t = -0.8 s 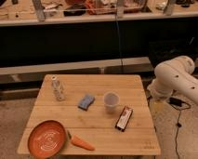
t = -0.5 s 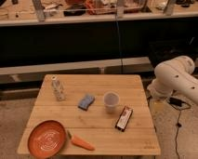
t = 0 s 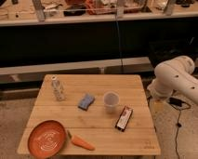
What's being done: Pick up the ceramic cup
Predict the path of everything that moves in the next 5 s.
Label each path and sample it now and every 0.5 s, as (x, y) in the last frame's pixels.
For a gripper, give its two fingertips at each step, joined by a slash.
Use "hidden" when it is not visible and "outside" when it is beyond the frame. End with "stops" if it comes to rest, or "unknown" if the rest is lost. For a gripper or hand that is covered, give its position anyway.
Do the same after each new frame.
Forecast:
robot's right gripper: (153, 114)/(147, 92) (153, 114)/(147, 92) (150, 109)/(143, 87) (147, 104)/(138, 83) (142, 100)/(132, 79) (137, 98)/(124, 79) (132, 98)/(118, 80) (130, 98)/(115, 82) (128, 99)/(111, 84) (127, 101)/(110, 87) (126, 103)/(108, 91)

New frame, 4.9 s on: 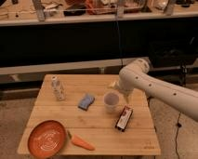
translucent white cup: (111, 102) (111, 102) (111, 102) (111, 102) (111, 102) (110, 102) (110, 102) (109, 102) (107, 101) (106, 100) (106, 99)
robot's right gripper: (126, 103)/(108, 91) (125, 105)/(107, 94) (124, 108)/(105, 98) (123, 108)/(105, 98) (122, 108)/(104, 99) (121, 108)/(103, 99) (119, 109)/(103, 100) (117, 107)/(105, 102) (112, 105)/(109, 104) (112, 104)/(110, 103) (113, 103)/(110, 102)

